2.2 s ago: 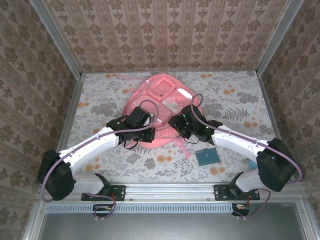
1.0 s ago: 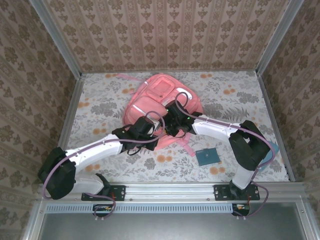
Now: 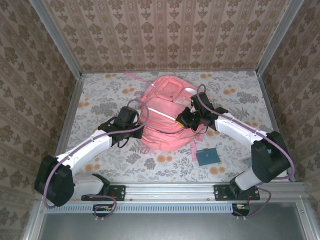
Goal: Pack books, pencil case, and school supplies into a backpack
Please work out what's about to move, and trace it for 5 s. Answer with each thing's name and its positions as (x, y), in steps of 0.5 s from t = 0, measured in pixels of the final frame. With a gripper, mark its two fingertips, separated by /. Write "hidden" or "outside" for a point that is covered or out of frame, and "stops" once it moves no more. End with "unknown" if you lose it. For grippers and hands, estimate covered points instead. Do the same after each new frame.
pink backpack: (169, 113) (164, 110) (168, 113) (168, 113) (168, 113) (169, 113) (170, 114) (169, 114) (162, 111) (154, 110) (154, 110)
robot's left gripper: (140, 128)/(140, 128) (144, 128)/(144, 128) (159, 135)/(159, 135) (162, 134)/(162, 134) (163, 135)/(163, 135) (161, 134)/(161, 134) (152, 132)/(152, 132) (143, 129)/(143, 129) (132, 123)/(132, 123) (114, 125)/(124, 122) (112, 123)/(129, 117)
robot's right gripper: (177, 120)/(178, 121) (176, 109)/(181, 112) (185, 113)/(191, 120) (176, 125)/(179, 130) (174, 126)/(176, 132) (178, 128)/(178, 129) (179, 127)/(179, 127) (180, 128)/(180, 129) (169, 125)/(169, 126) (160, 122)/(169, 128) (212, 116)/(226, 125)

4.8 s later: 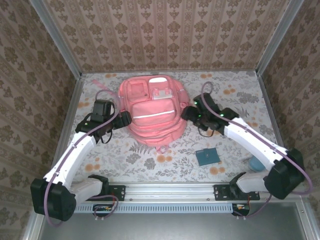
light blue pencil case: (263, 157) (263, 157) (258, 152) (253, 147) (242, 141) (227, 134) (220, 130) (218, 126) (216, 123) (212, 121) (206, 121)
robot's left gripper: (111, 122)/(127, 117) (114, 123)/(131, 118) (115, 123)/(132, 118) (115, 123)/(132, 118) (115, 123)/(132, 118) (118, 124)/(134, 120) (120, 123)/(136, 119) (125, 120)/(142, 119) (151, 116)/(162, 126) (151, 116)/(158, 126) (154, 112)/(155, 113)
robot's right gripper: (183, 114)/(195, 121) (244, 126)/(258, 138) (258, 141)/(270, 155) (251, 141)/(263, 154) (217, 124)/(229, 133) (217, 126)/(234, 133) (213, 135)/(229, 139) (215, 134)/(226, 137) (211, 126)/(222, 130) (206, 125)/(216, 129) (200, 125)/(210, 128)

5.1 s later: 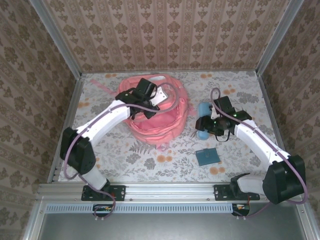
pink backpack: (154, 109) (155, 111) (156, 113) (157, 113) (157, 113) (157, 113) (156, 111) (157, 110) (159, 110) (161, 109) (161, 109)
light blue pencil case: (204, 121) (185, 120) (172, 120) (171, 121) (170, 120) (171, 112) hidden hidden hidden hidden hidden
robot's left gripper: (154, 107)/(155, 108) (156, 101)/(156, 101) (158, 102)/(159, 102) (161, 102)/(161, 103) (161, 103)/(161, 103) (161, 103)/(162, 103) (162, 104)/(163, 104) (164, 105)/(164, 105) (174, 103)/(178, 105) (133, 110)/(143, 106) (134, 120)/(140, 116)
robot's right gripper: (198, 126)/(208, 129) (173, 127)/(183, 129) (166, 121)/(180, 124) (176, 126)/(185, 130) (164, 135)/(169, 137) (172, 121)/(177, 124) (172, 112)/(176, 114) (175, 109)/(178, 111) (194, 121)/(202, 126) (169, 129)/(185, 132) (156, 128)/(174, 131)

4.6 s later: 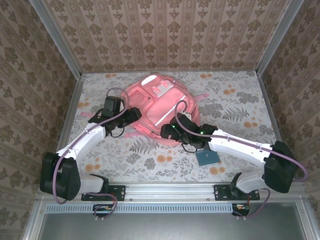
robot's left gripper: (130, 118)/(139, 113) (135, 121)/(140, 116) (140, 119)/(143, 117) (141, 113)/(141, 112) (141, 113)/(141, 113) (141, 113)/(142, 112) (142, 113)/(142, 113) (142, 114)/(142, 113) (141, 114)/(142, 114) (140, 114)/(140, 114) (137, 114)/(137, 114)
robot's right gripper: (165, 130)/(181, 133) (156, 128)/(173, 131) (153, 131)/(169, 133) (148, 132)/(158, 133) (148, 131)/(153, 132) (151, 127)/(157, 129) (156, 127)/(159, 128) (160, 129)/(162, 129) (160, 131)/(164, 130) (162, 130)/(163, 130) (171, 127)/(171, 127)

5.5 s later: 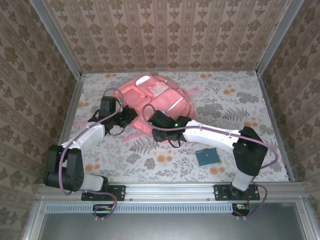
pink backpack: (155, 107) (155, 107) (155, 107) (155, 107) (155, 106) (153, 106) (151, 106) (149, 106) (145, 106) (142, 107) (138, 107)
robot's left gripper: (137, 114)/(137, 114) (137, 114)/(138, 114) (137, 114)/(138, 113) (137, 113)/(138, 113) (137, 113)/(138, 113) (137, 115)/(138, 115) (138, 116)/(138, 115) (136, 116)/(136, 115) (133, 116)/(133, 115) (121, 117)/(127, 110) (124, 131)/(129, 124)
robot's right gripper: (156, 133)/(162, 131) (154, 135)/(159, 133) (152, 133)/(157, 131) (154, 130)/(157, 130) (154, 129)/(157, 129) (162, 126)/(162, 126) (164, 126)/(168, 125) (163, 128)/(164, 128) (177, 128)/(178, 127) (167, 129)/(167, 129) (143, 130)/(143, 130)

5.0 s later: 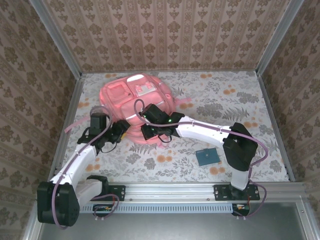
pink backpack: (138, 107) (138, 107) (138, 107) (138, 107) (138, 107) (138, 108) (140, 109) (147, 111) (154, 110) (158, 110) (158, 110)
robot's left gripper: (125, 131)/(129, 125) (130, 131)/(132, 127) (132, 130)/(132, 130) (131, 129)/(131, 129) (130, 131)/(132, 127) (130, 130)/(131, 127) (130, 129)/(130, 129) (130, 125)/(130, 125) (120, 119)/(126, 113) (130, 128)/(134, 121) (134, 127)/(135, 125)
robot's right gripper: (143, 130)/(143, 130) (143, 132)/(143, 132) (140, 135)/(147, 132) (145, 134)/(145, 134) (139, 134)/(140, 134) (136, 134)/(136, 134) (159, 126)/(159, 126) (172, 125)/(172, 125) (159, 135)/(159, 135) (148, 133)/(148, 133) (149, 133)/(149, 133)

